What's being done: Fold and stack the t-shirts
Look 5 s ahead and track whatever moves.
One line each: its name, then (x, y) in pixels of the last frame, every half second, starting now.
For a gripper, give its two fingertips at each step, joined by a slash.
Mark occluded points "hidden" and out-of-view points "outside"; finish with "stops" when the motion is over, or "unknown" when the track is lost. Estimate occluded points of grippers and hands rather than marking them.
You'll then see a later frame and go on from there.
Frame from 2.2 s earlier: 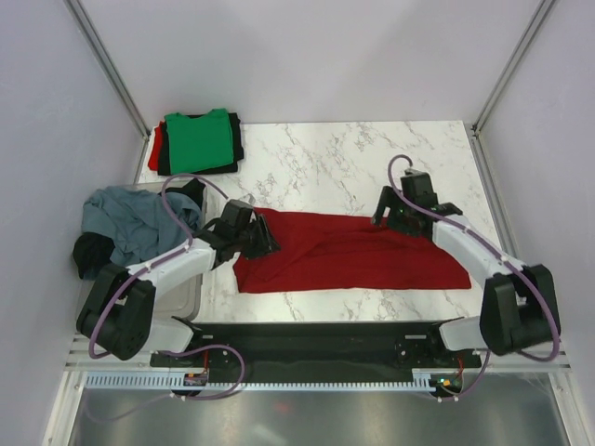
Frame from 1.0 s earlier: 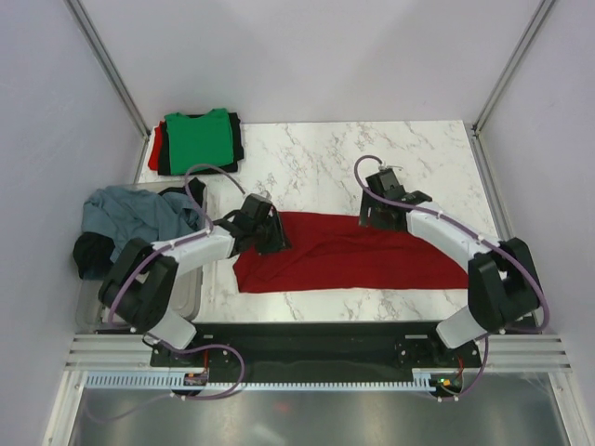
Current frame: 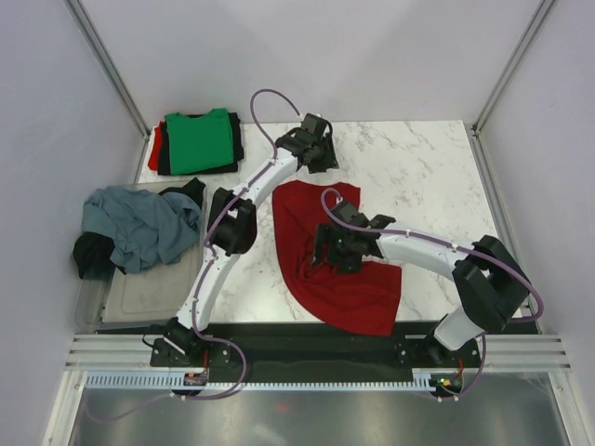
dark red t-shirt: (331, 258) (330, 260) (332, 255) (347, 223) (354, 209) (356, 206) (353, 208) (342, 213) (342, 213) (342, 213) (343, 220)
robot's left gripper: (326, 170)/(338, 167) (281, 149)/(297, 145) (247, 217)/(263, 214) (250, 230)/(266, 227) (295, 260)/(310, 260) (332, 289)/(348, 290) (350, 293)/(350, 293) (301, 301)/(318, 301) (291, 298)/(315, 297) (303, 294)/(314, 293) (310, 295)/(310, 295)
robot's right gripper: (311, 265)/(337, 271) (298, 216)/(325, 218) (306, 221)/(330, 222) (323, 156)/(341, 166) (339, 142)/(357, 159) (402, 157)/(424, 176) (402, 224)/(426, 242) (370, 280)/(397, 293) (369, 288)/(389, 299) (378, 293)/(380, 294) (383, 300)/(383, 300)

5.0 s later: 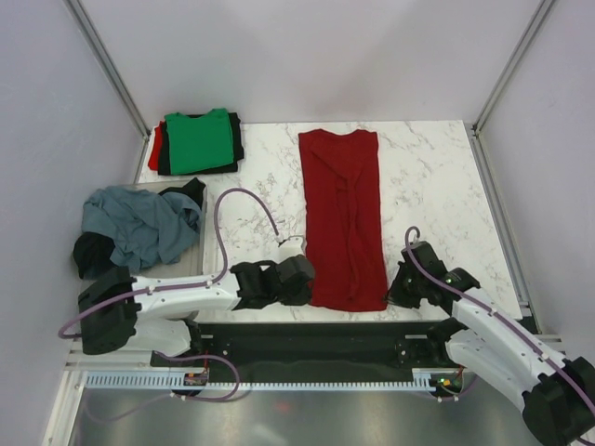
dark red t-shirt: (343, 220) (341, 203) (340, 194) (341, 191) (340, 190) (340, 190) (340, 190) (340, 190) (340, 190) (339, 193) (337, 204)
robot's left gripper: (310, 295)/(310, 295) (313, 253)/(313, 253) (307, 216)/(307, 216) (306, 205)/(306, 205) (300, 193)/(314, 190) (282, 185)/(300, 180) (277, 249)/(295, 245) (291, 250)/(307, 246) (299, 246)/(315, 242) (306, 243)/(308, 242) (314, 254)/(314, 254)
robot's right gripper: (383, 300)/(383, 300) (381, 252)/(381, 252) (380, 209)/(380, 209) (377, 200)/(377, 200) (363, 175)/(380, 182) (370, 186)/(388, 193) (370, 239)/(385, 244) (377, 245)/(377, 245) (373, 247)/(373, 247) (371, 247)/(371, 247) (377, 253)/(377, 253)

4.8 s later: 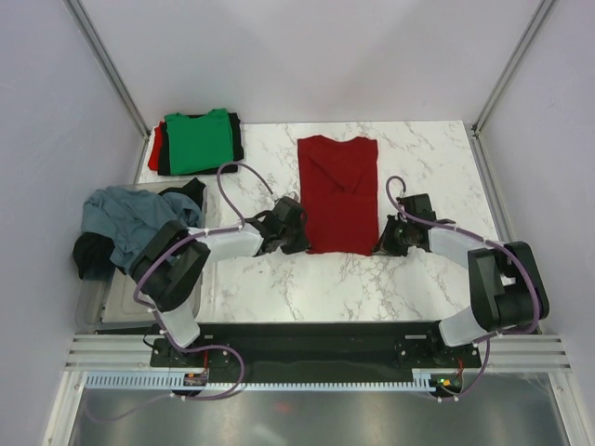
dark red t-shirt: (338, 195) (335, 223) (335, 223) (333, 227) (332, 221) (331, 215) (330, 210) (331, 215) (328, 231) (325, 242) (323, 238)
robot's left gripper: (310, 247)/(310, 247) (316, 270)/(316, 270) (305, 247)/(305, 247) (297, 225)/(297, 225) (292, 197)/(292, 197) (270, 181)/(290, 168) (307, 228)/(330, 223) (301, 244)/(322, 240) (284, 270)/(312, 269) (270, 222)/(296, 219) (277, 207)/(297, 206)
robot's right gripper: (373, 251)/(373, 251) (389, 257)/(389, 257) (390, 226)/(390, 226) (378, 205)/(378, 205) (360, 179)/(360, 179) (354, 154)/(373, 164) (350, 210)/(369, 218) (356, 232)/(373, 240) (371, 244)/(392, 251) (368, 244)/(389, 250) (367, 256)/(389, 262)

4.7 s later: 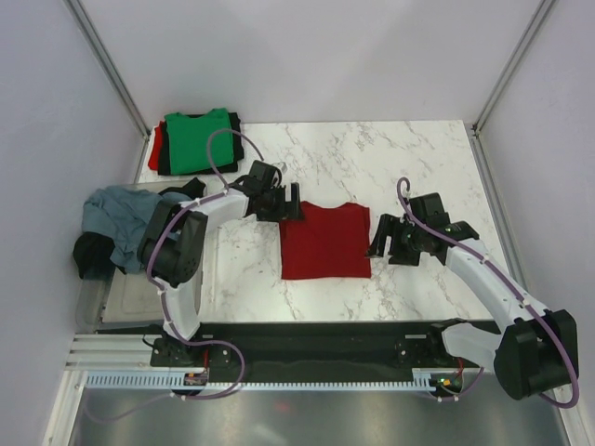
dark red t-shirt: (325, 242) (322, 235) (320, 234) (303, 221) (258, 180) (237, 155) (226, 142) (222, 133) (215, 127) (210, 124) (202, 134)
robot's left gripper: (278, 219)/(302, 218) (283, 203)/(297, 202) (295, 208)/(295, 208) (281, 188)/(281, 188) (252, 143)/(252, 143) (233, 117)/(233, 117) (216, 105)/(216, 105) (213, 97)/(213, 97) (207, 88)/(207, 88) (199, 84)/(199, 84) (190, 98)/(190, 98)
robot's right gripper: (366, 254)/(388, 261) (367, 260)/(389, 266) (368, 265)/(390, 270) (362, 271)/(383, 276) (341, 280)/(360, 282) (333, 274)/(352, 274) (331, 272)/(350, 272) (329, 270)/(348, 271) (328, 269)/(346, 270) (325, 268)/(344, 269) (322, 267)/(340, 267)

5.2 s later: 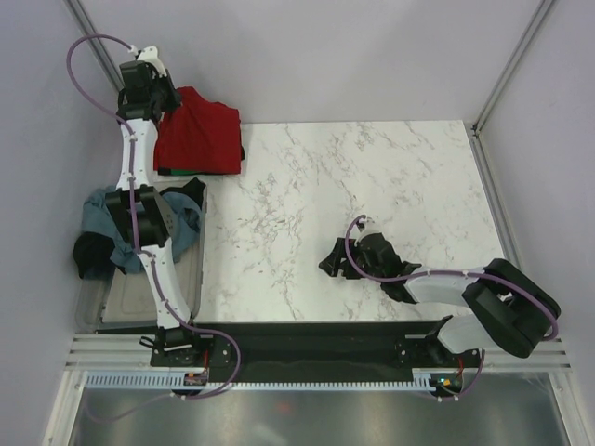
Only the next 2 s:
robot's left gripper: (179, 97)/(179, 97) (154, 123)/(175, 112) (159, 107)/(185, 94) (172, 200)/(199, 188) (186, 236)/(213, 225)
robot's right gripper: (321, 266)/(339, 266) (320, 265)/(338, 266) (324, 268)/(343, 268) (335, 276)/(354, 277) (336, 277)/(355, 278)

